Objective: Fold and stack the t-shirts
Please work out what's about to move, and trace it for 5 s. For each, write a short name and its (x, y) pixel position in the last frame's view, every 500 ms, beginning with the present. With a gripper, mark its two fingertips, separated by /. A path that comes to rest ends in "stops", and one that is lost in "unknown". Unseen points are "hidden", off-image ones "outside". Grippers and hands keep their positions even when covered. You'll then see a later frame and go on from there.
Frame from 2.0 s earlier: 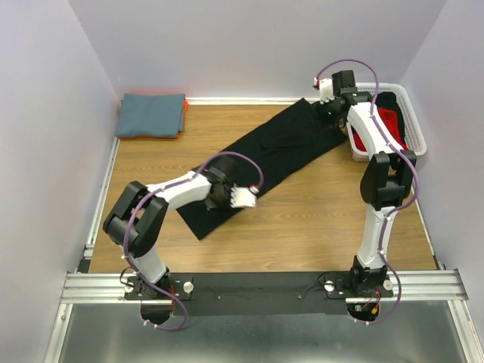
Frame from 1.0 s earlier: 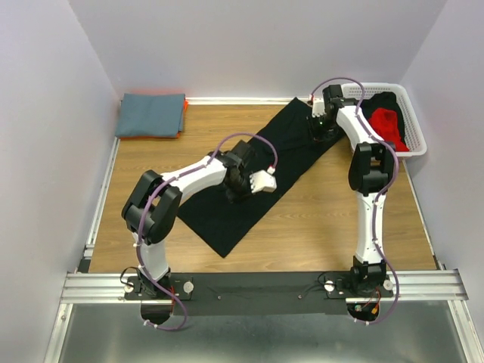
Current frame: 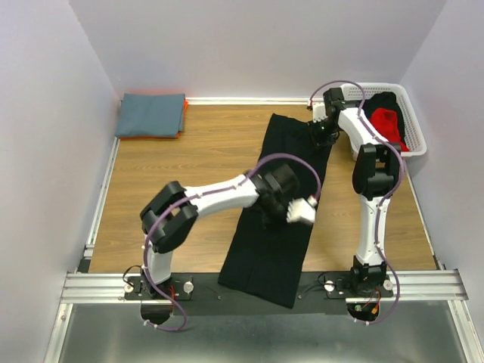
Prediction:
black t-shirt with blue star print: (280, 212) (269, 204) (263, 199) (263, 195) (263, 187) (261, 181) stops
robot's left gripper: (279, 228)/(278, 232) (227, 164)/(229, 167) (234, 148)/(237, 150) (240, 160)/(242, 161) (236, 145)/(238, 145) (228, 133)/(233, 134) (200, 56)/(222, 76) (231, 169)/(235, 198) (242, 249)/(234, 263) (236, 250)/(227, 264) (237, 253)/(231, 261)
robot's right gripper: (311, 152)/(318, 150) (284, 145)/(290, 142) (270, 138)/(281, 133) (277, 146)/(286, 141) (278, 135)/(285, 132) (274, 130)/(289, 122) (286, 85)/(308, 68) (289, 185)/(298, 159) (294, 256)/(289, 238) (295, 262)/(287, 246) (298, 263)/(288, 246)

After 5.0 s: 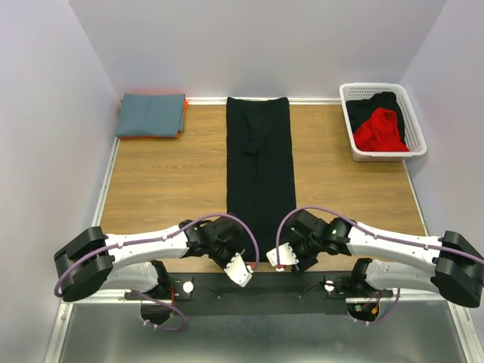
black t-shirt with blue star print: (261, 180) (261, 180) (261, 179) (260, 174) (260, 162) (259, 154) (259, 149) stops
robot's left gripper: (237, 252)/(231, 261) (235, 256)/(232, 260) (234, 258)/(234, 258) (233, 231)/(233, 231) (233, 197)/(233, 197) (233, 167)/(233, 167) (231, 151)/(231, 151) (231, 147)/(231, 147) (233, 143)/(233, 146) (230, 116)/(234, 127) (245, 147)/(249, 149)
robot's right gripper: (297, 263)/(288, 246) (296, 264)/(290, 252) (292, 252)/(292, 252) (289, 235)/(289, 235) (292, 198)/(292, 198) (290, 176)/(290, 176) (286, 153)/(286, 153) (285, 151)/(285, 151) (287, 151)/(286, 146) (279, 137)/(287, 125) (270, 153)/(276, 152)

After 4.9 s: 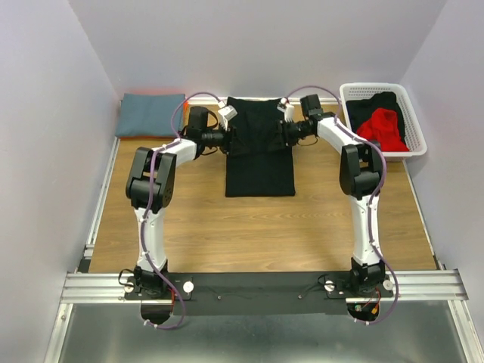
black t-shirt with blue star print: (259, 147) (262, 147) (262, 147) (262, 147) (265, 150) (265, 150) (265, 150) (265, 150) (264, 137) (260, 163) (261, 186)
robot's left gripper: (245, 145)/(249, 149) (237, 152)/(243, 152) (262, 188)/(267, 192) (250, 189)/(256, 189) (238, 185)/(245, 187) (239, 177)/(240, 188) (240, 195)/(239, 203) (241, 193)/(240, 195) (237, 168)/(237, 168) (237, 187)/(237, 187) (232, 179)/(232, 179)
robot's right gripper: (267, 150)/(273, 148) (275, 151)/(283, 153) (264, 185)/(272, 189) (273, 190)/(279, 198) (286, 187)/(290, 196) (294, 186)/(301, 177) (293, 199)/(296, 187) (294, 196)/(294, 193) (292, 167)/(292, 167) (300, 178)/(300, 178) (297, 179)/(297, 179)

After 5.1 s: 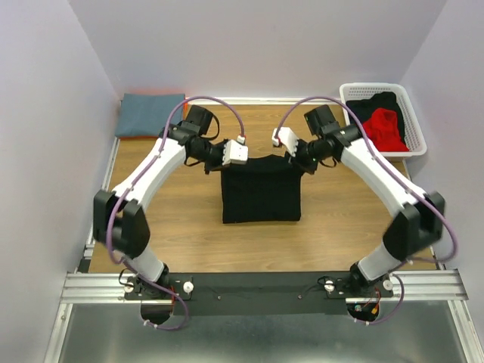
black t-shirt with blue star print: (261, 190) (257, 195) (253, 219) (253, 219) (253, 219) (252, 219) (252, 219) (252, 218) (250, 211) (250, 210) (254, 205)
robot's left gripper: (230, 171)/(230, 171) (231, 169)/(231, 169) (228, 196)/(228, 196) (230, 181)/(229, 196) (253, 179)/(252, 193) (254, 194)/(254, 194) (253, 196)/(253, 196) (253, 187)/(253, 187) (250, 177)/(250, 177) stops
robot's right gripper: (295, 170)/(295, 170) (284, 168)/(284, 168) (285, 196)/(285, 196) (280, 193)/(283, 187) (272, 167)/(275, 166) (268, 171)/(269, 171) (255, 187)/(256, 188) (254, 195)/(255, 195) (254, 195)/(255, 195) (254, 195)/(255, 195) (259, 187)/(261, 186)

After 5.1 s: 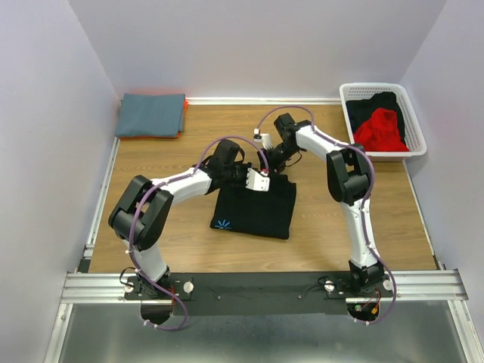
black t-shirt with blue star print: (255, 204) (260, 198) (260, 198) (262, 199) (265, 200) (265, 200) (266, 200) (267, 197) stops
robot's left gripper: (251, 174)/(251, 176) (250, 154)/(250, 168) (236, 174)/(239, 184) (245, 208)/(249, 213) (244, 186)/(249, 191) (242, 197)/(247, 200) (241, 196)/(246, 198) (241, 195)/(246, 198) (234, 153)/(242, 161) (233, 159)/(241, 165) (237, 164)/(237, 164)
robot's right gripper: (261, 184)/(264, 182) (278, 162)/(289, 154) (294, 165)/(304, 160) (291, 171)/(300, 168) (289, 167)/(294, 164) (290, 170)/(293, 169) (298, 166)/(298, 166) stops

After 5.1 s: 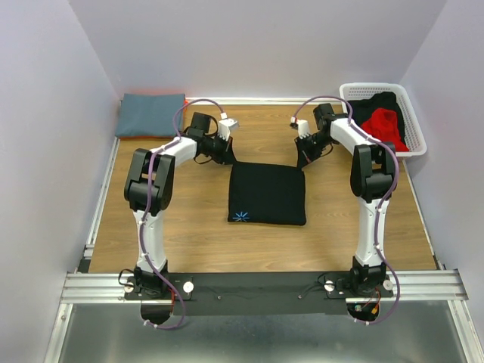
black t-shirt with blue star print: (267, 193) (263, 181) (265, 176) (265, 176) (265, 175) (267, 173) (271, 164) stops
robot's left gripper: (236, 161)/(236, 161) (233, 148)/(233, 148) (228, 139)/(240, 144) (246, 206)/(255, 205) (242, 188)/(250, 192) (254, 155)/(263, 155) (234, 142)/(245, 141) (156, 90)/(178, 93) (155, 123)/(177, 123) (156, 127)/(178, 127) (158, 132)/(179, 132)
robot's right gripper: (298, 168)/(298, 168) (295, 156)/(295, 156) (285, 143)/(299, 140) (269, 193)/(279, 201) (278, 174)/(283, 183) (276, 150)/(285, 155) (278, 139)/(289, 141) (244, 148)/(257, 134) (232, 183)/(236, 175) (233, 189)/(238, 180) (232, 190)/(237, 182)

